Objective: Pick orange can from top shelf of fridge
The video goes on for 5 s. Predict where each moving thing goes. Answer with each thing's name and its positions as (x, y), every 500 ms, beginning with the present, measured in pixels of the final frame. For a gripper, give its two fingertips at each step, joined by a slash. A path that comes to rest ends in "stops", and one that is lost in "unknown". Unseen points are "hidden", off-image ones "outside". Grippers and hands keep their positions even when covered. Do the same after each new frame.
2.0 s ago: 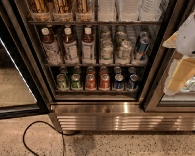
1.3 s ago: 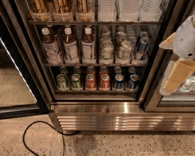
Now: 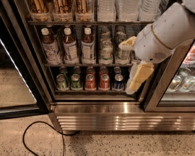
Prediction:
robot gripper: (128, 93)/(119, 46) (119, 94)/(114, 44) (111, 94)/(110, 44) (96, 92)/(102, 44) (79, 84)/(91, 39) (66, 77)/(83, 33) (58, 69)/(78, 25) (62, 62)/(86, 20) (54, 61)/(79, 19) (46, 56)/(72, 16) (45, 45)/(74, 15)

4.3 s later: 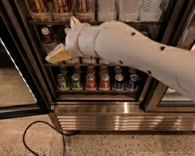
robot gripper: (47, 60)/(72, 17) (45, 49)/(73, 15) (44, 37)/(74, 13) (42, 28)/(78, 10) (45, 19)/(82, 5) (53, 14)/(85, 4) (57, 11)/(88, 3) (61, 9)/(91, 3) (64, 9)/(95, 2) (66, 7)/(97, 1) (67, 6)/(97, 0)

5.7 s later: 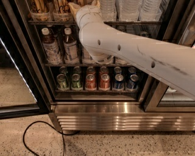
orange can: (85, 8) (85, 8) (85, 7) (85, 6) (83, 5) (79, 2) hidden hidden (63, 6) (63, 32) (53, 59)
robot gripper: (69, 3)/(97, 0) (70, 1)/(97, 0) (71, 0)/(96, 0) (72, 0)/(93, 0) (71, 0)/(91, 0) (65, 0)/(83, 0) (60, 0)/(75, 0) (53, 1)/(66, 0) (48, 6)/(61, 0) (50, 42)/(60, 27) (40, 75)/(52, 51)

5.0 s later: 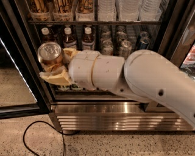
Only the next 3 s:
orange can: (53, 59) (29, 89) (12, 101) (27, 97) (63, 91) (99, 93) (133, 96)
robot gripper: (40, 75)/(52, 51) (20, 105)/(32, 73) (5, 119)/(16, 80) (17, 114)/(30, 77) (48, 107)/(63, 71) (78, 108)/(93, 72) (105, 110)/(119, 75)

